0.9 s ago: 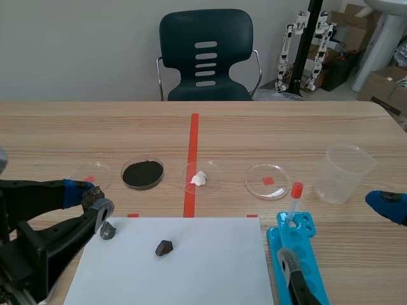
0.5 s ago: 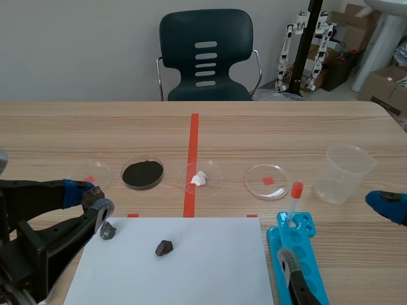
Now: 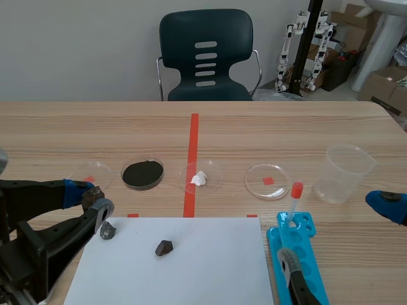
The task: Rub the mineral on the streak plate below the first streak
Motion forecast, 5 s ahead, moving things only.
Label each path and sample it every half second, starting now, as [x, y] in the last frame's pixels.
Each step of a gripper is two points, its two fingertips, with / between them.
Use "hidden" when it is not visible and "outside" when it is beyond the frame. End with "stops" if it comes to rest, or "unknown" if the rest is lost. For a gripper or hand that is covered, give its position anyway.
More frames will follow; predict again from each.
dark brown mineral: [93, 198] [85, 205] [58, 262] hidden hidden hidden hidden hidden hidden hidden hidden
robot's left gripper: [91, 193]/[100, 201] [82, 201]/[91, 207] [36, 280]/[45, 283] [14, 290]/[25, 290] [22, 278]/[32, 278] [19, 281]/[30, 279] [19, 279]/[29, 277] [24, 278]/[34, 277] [42, 280]/[51, 279] outside [45, 272]/[54, 272]

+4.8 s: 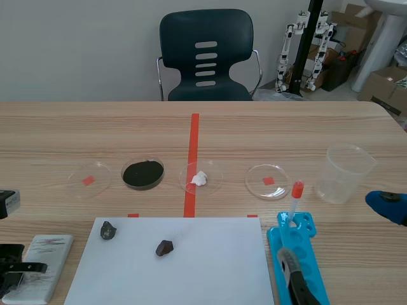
dark brown mineral: hidden hidden hidden hidden hidden hidden hidden hidden hidden [69, 193] [76, 205]
robot's left gripper: [8, 282]/[18, 281] [33, 275]/[42, 275] [29, 279]/[39, 278] [29, 283]/[39, 283] [19, 282]/[29, 282] [32, 281]/[41, 280] outside/[11, 283] [45, 278]/[54, 277] [45, 272]/[53, 271] [65, 192]/[74, 193] [74, 201]/[83, 206]

